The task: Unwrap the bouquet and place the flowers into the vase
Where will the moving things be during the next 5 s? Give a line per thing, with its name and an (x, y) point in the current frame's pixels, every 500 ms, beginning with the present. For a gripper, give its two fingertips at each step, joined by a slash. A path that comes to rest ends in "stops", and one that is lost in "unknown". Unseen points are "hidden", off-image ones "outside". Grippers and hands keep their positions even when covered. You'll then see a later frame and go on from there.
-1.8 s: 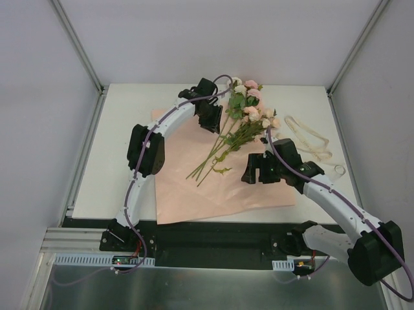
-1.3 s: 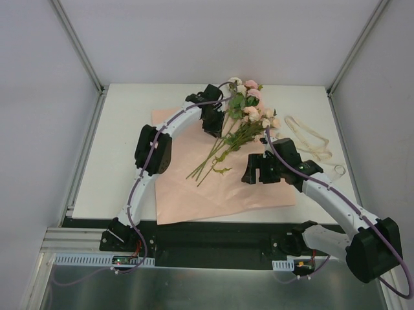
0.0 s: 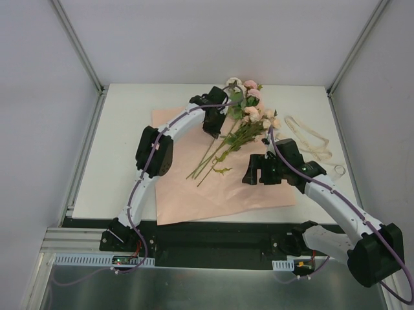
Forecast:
cream-white flower stem: (224, 117) (217, 95) (204, 135) (201, 148) (204, 150) (280, 74) (402, 96) (398, 85) (388, 74) (380, 76) (377, 101)
robot's left gripper: (217, 137)/(218, 137) (212, 108)/(213, 108) (199, 150)/(199, 150) (198, 162)/(198, 162) (196, 163)/(201, 165) (186, 162)/(199, 170) (188, 166)/(200, 177) (188, 168)/(200, 179) stops
robot's right gripper: (243, 180)/(259, 180) (234, 155)/(249, 158) (215, 125)/(225, 136) (203, 136)/(209, 143) (204, 141)/(204, 141) (271, 103)/(271, 103) (406, 103)/(406, 103) (386, 88)/(387, 88) (385, 87)/(386, 87) (366, 105)/(366, 105) (359, 127)/(362, 128)

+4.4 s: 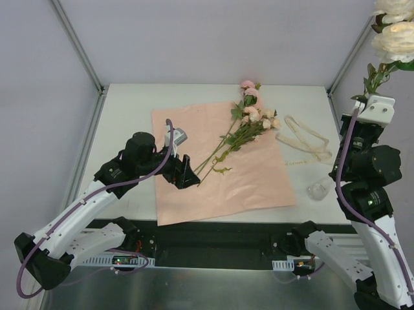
cream-white flower stem: (380, 72) (378, 98) (365, 108) (355, 111) (351, 117) (348, 123) stops
pink flower stem: (235, 119) (235, 119) (235, 119) (235, 119) (235, 119) (235, 119) (235, 119) (235, 119) (231, 116) (219, 108) (209, 122)
robot's left gripper: (188, 169)/(200, 180) (189, 169)/(201, 180) (190, 170)/(202, 180) (191, 171)/(204, 180) (197, 165)/(210, 172) (202, 162)/(213, 167) (216, 150)/(220, 151) (218, 146)/(220, 146) (218, 147)/(220, 147) (216, 135)/(216, 135) (197, 139)/(198, 139)
robot's right gripper: (367, 101)/(368, 101) (359, 125)/(360, 125) (353, 133)/(368, 139) (356, 145)/(386, 160) (345, 155)/(378, 166) (321, 162)/(352, 166) (274, 179)/(295, 171) (267, 182)/(285, 173) (266, 182)/(284, 173) (264, 173)/(282, 171) (231, 156)/(248, 162)

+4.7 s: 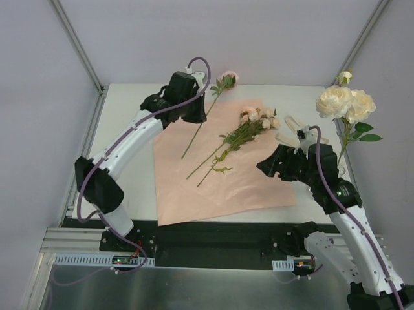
pink flower stem: (213, 104) (204, 138) (201, 156) (201, 163) (212, 136) (281, 99) (339, 106) (397, 113) (393, 84) (394, 94) (392, 97)
robot's left gripper: (206, 119)/(207, 120) (188, 164)/(189, 164) (187, 177)/(187, 177) (188, 178)/(188, 178) (180, 174)/(192, 178) (180, 173)/(193, 176) (181, 172)/(194, 176) (183, 172)/(196, 176) stops
robot's right gripper: (258, 165)/(273, 167) (212, 148)/(229, 158) (201, 151)/(214, 162) (201, 149)/(205, 152) (210, 141)/(211, 141) (288, 130)/(288, 129) (343, 115)/(344, 115) (399, 111)/(399, 111) (392, 89)/(393, 89) (400, 92)/(400, 92) (400, 91)/(400, 91)

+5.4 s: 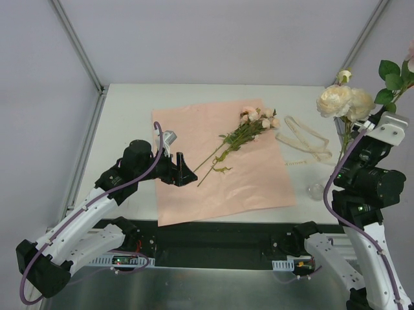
cream-white flower stem: (344, 122) (341, 122) (336, 118) (341, 123) (342, 123) (342, 122) (342, 122) (337, 120) (341, 115) stops
pink flower stem: (387, 107) (382, 110) (377, 119) (377, 126) (377, 128) (376, 127) (375, 127) (349, 133) (355, 139) stops
robot's left gripper: (185, 172)/(197, 177) (185, 172)/(197, 177) (185, 172)/(197, 177) (185, 172)/(197, 177) (185, 172)/(197, 177) (185, 173)/(198, 178) (190, 173)/(203, 178) (193, 172)/(205, 177) (198, 169)/(207, 172) (207, 156)/(214, 157) (211, 150)/(218, 152)
robot's right gripper: (389, 103)/(389, 103) (374, 123)/(375, 123) (363, 135)/(366, 137) (360, 141)/(367, 144) (357, 142)/(376, 151) (358, 154)/(386, 167) (353, 169)/(388, 182) (341, 173)/(377, 182) (301, 179)/(328, 176) (273, 184)/(293, 178) (266, 195)/(282, 182)

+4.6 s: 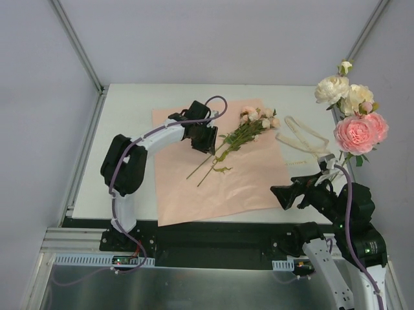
pink flower stem: (356, 142) (356, 142) (356, 142) (355, 141) (352, 135) (351, 134) (353, 137) (354, 140) stops
peach-orange rose stem: (232, 135) (231, 132) (230, 128) (227, 122) (213, 106) (204, 99) (199, 99) (193, 99) (221, 104) (276, 114) (331, 124)
robot's left gripper: (208, 152)/(215, 154) (213, 151)/(219, 153) (218, 151)/(219, 151) (216, 130)/(217, 131) (201, 119)/(202, 119) (178, 130)/(179, 130) (173, 141)/(173, 142) (175, 145)/(176, 146) (176, 143)/(186, 155) (176, 145)/(188, 163) (181, 145)/(193, 162)
robot's right gripper: (272, 187)/(292, 178) (266, 195)/(282, 182) (265, 191)/(280, 178) (263, 182)/(277, 173) (252, 178)/(263, 165) (199, 150)/(220, 139) (186, 116)/(198, 115) (183, 113)/(189, 113) (184, 119)/(184, 118) (276, 126)/(277, 125) (348, 154)/(348, 153)

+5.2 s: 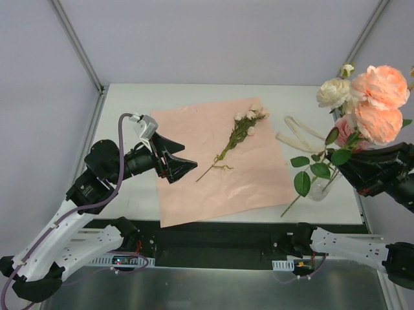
peach-orange rose stem: (357, 129) (366, 88) (380, 50) (393, 33) (399, 102) (396, 130) (396, 137) (396, 140) (397, 137) (391, 145) (381, 141)
robot's left gripper: (185, 146)/(197, 162) (184, 148)/(196, 164) (184, 150)/(195, 166) (186, 152)/(197, 169) (186, 154)/(198, 172) (187, 154)/(198, 174) (189, 154)/(200, 173) stops
robot's right gripper: (328, 150)/(328, 150) (280, 67)/(281, 67) (346, 3)/(347, 2) outside outside outside (408, 135)/(408, 135) (408, 136)/(409, 137) (411, 136)/(412, 136) (390, 145)/(391, 146) (372, 148)/(373, 148)

